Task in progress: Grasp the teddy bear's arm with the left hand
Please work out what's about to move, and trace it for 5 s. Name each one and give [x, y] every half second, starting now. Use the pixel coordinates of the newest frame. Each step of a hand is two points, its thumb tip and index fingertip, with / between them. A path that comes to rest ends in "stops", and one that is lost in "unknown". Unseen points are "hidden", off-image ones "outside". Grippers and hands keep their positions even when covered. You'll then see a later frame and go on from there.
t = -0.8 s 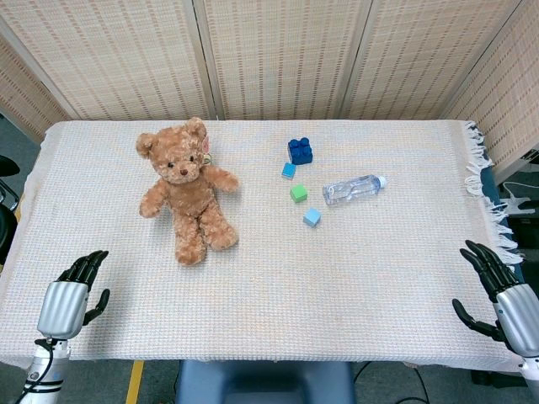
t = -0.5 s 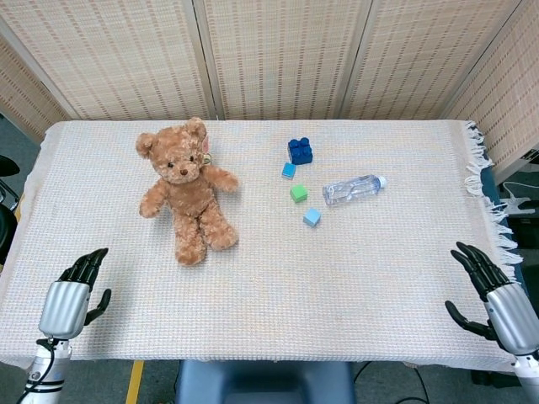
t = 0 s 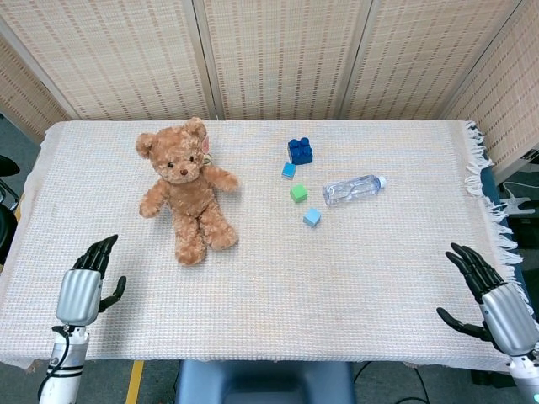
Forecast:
brown teddy bear: [189, 190] [189, 190] [189, 190] [189, 190] [192, 190] [197, 191] [200, 191] stops
left robot hand: [124, 277]/[117, 235] [149, 250]/[136, 209] [164, 235]/[147, 196] [175, 226]/[156, 189] [181, 227]/[162, 191] [183, 218]/[162, 183] [185, 217]/[163, 182] [188, 221]/[166, 186] [182, 216]/[160, 180] [180, 215]/[165, 184] [181, 216]/[167, 187]
right robot hand: [438, 309]/[446, 252] [435, 316]/[439, 258] [438, 316]/[441, 256] [438, 316]/[441, 256] [435, 316]/[438, 257] [435, 316]/[436, 257] stops

